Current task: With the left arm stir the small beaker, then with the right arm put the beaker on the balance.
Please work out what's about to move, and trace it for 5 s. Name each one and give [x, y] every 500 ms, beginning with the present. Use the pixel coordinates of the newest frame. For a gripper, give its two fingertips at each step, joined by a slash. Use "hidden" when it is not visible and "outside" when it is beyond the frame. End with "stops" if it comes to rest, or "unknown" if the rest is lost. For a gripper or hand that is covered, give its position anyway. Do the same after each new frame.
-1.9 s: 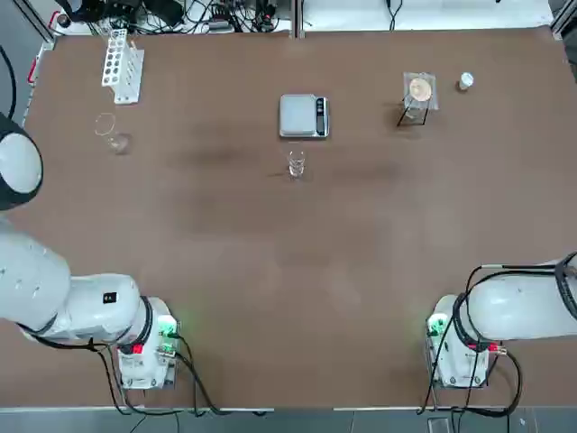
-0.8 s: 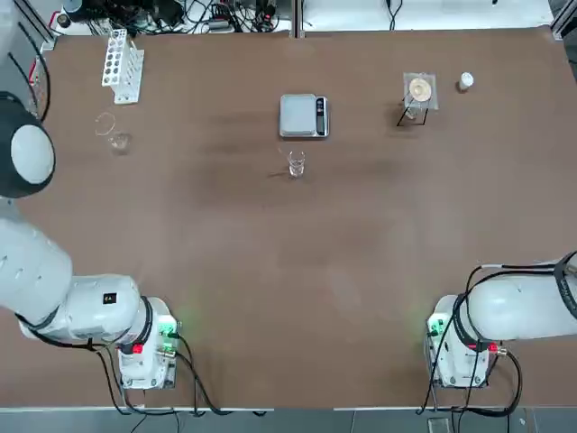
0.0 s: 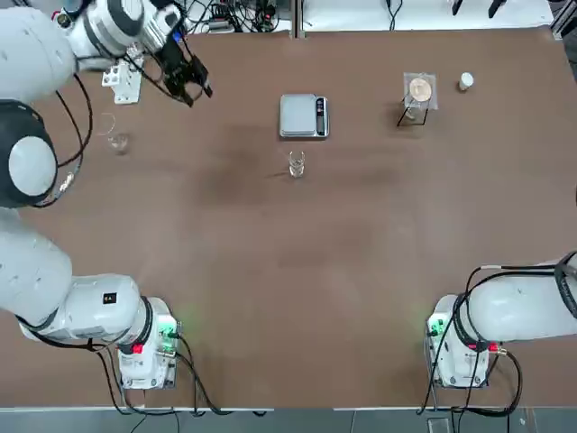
left gripper: [191, 106]/[210, 95] [222, 121]/[241, 110] [248, 134]/[268, 124] [259, 143]/[277, 134] [270, 152]/[287, 143] [274, 155]/[287, 148] [279, 160]/[288, 154] [279, 158]/[287, 153] [280, 155]/[286, 152] stops

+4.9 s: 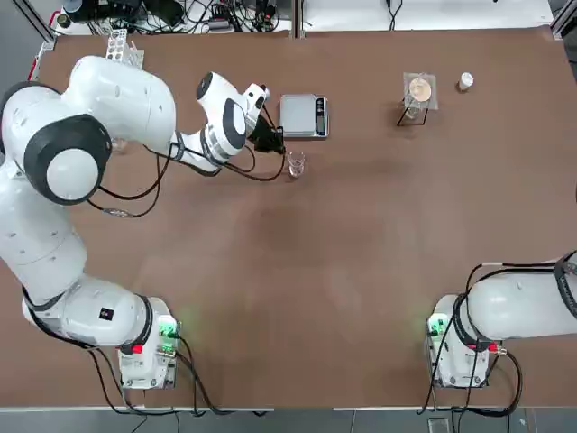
glass stirring rod: [290, 161] [292, 160] [293, 158] [294, 155] [293, 152] [292, 148] [288, 140] [285, 135] [284, 131] [283, 127] [290, 134]
left gripper: [282, 153]/[285, 152] [283, 152]/[286, 150] [284, 149]/[287, 147] [285, 146]/[287, 144] [284, 143]/[286, 141] [282, 139]/[285, 137] [277, 132]/[280, 131] [273, 127]/[276, 125] [274, 122]/[277, 120] [274, 117]/[278, 115] [283, 125]/[287, 123]

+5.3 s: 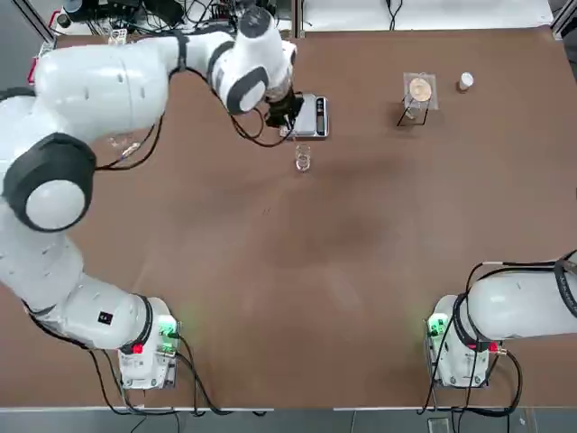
glass stirring rod: [294, 138] [301, 149] [301, 150] [300, 149] [302, 150] [302, 150] [302, 150] [303, 152] [303, 148] stops
left gripper: [288, 129]/[292, 128] [298, 138]/[302, 138] [298, 140]/[302, 140] [297, 138]/[301, 138] [299, 140]/[303, 140] [299, 140]/[303, 140] [300, 141]/[303, 141] [300, 143]/[304, 143] [301, 137]/[305, 137] [301, 140]/[305, 140] [298, 136]/[301, 136]

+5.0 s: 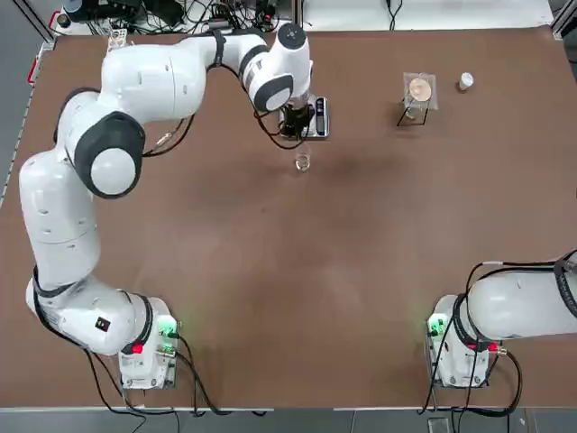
glass stirring rod: [300, 147] [304, 148] [304, 150] [304, 150] [305, 150] [304, 150] [302, 149] [302, 144] [301, 137] [298, 132] [259, 115]
left gripper: [298, 136]/[301, 136] [302, 138]/[306, 138] [301, 140]/[305, 140] [302, 140]/[305, 140] [303, 141]/[306, 141] [302, 140]/[306, 140] [301, 139]/[304, 139] [300, 134]/[304, 134] [298, 127]/[302, 127] [295, 121]/[299, 121] [254, 104]/[257, 104]

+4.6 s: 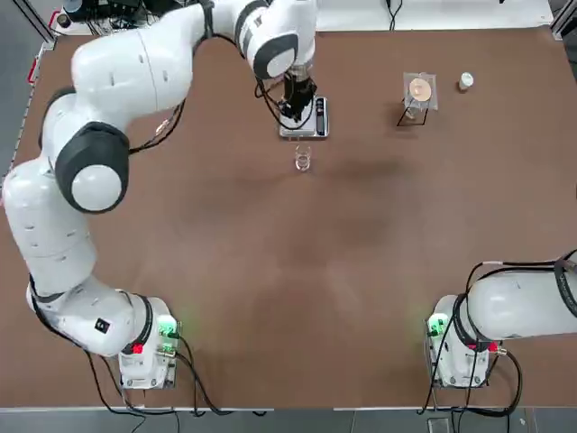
glass stirring rod: [298, 131] [249, 111] [201, 91] [151, 78] [107, 89] [94, 103] [96, 113] [100, 119] [105, 126] stops
left gripper: [295, 120]/[298, 120] [244, 100]/[247, 100] [192, 81]/[196, 79] [140, 66]/[143, 64] [94, 75]/[98, 73] [79, 89]/[83, 87] [83, 100]/[86, 98] [87, 107]/[91, 105] [92, 115]/[95, 113] [95, 118]/[98, 115] [94, 119]/[100, 115]
right gripper: outside outside outside [457, 9]/[492, 10] [448, 20]/[477, 12] [435, 28]/[454, 13] [415, 35]/[425, 15] [393, 43]/[400, 20] [370, 51]/[375, 25] [357, 68]/[361, 41] [348, 81]/[351, 54]

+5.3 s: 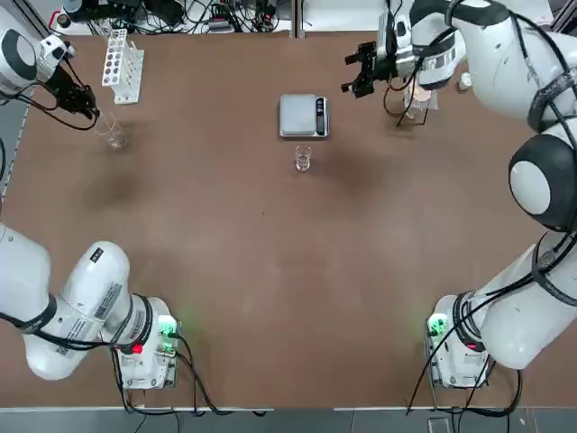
left gripper: [91, 119]/[99, 114] [63, 90]/[78, 88] [70, 59]/[94, 53] outside outside outside outside outside outside outside outside
right gripper: [342, 88]/[345, 60] [334, 109]/[337, 80] [333, 125]/[337, 96] [331, 139]/[335, 111] [328, 149]/[333, 122] [324, 156]/[329, 129] [320, 163]/[325, 136] [317, 167]/[321, 141] [313, 166]/[317, 140] stops

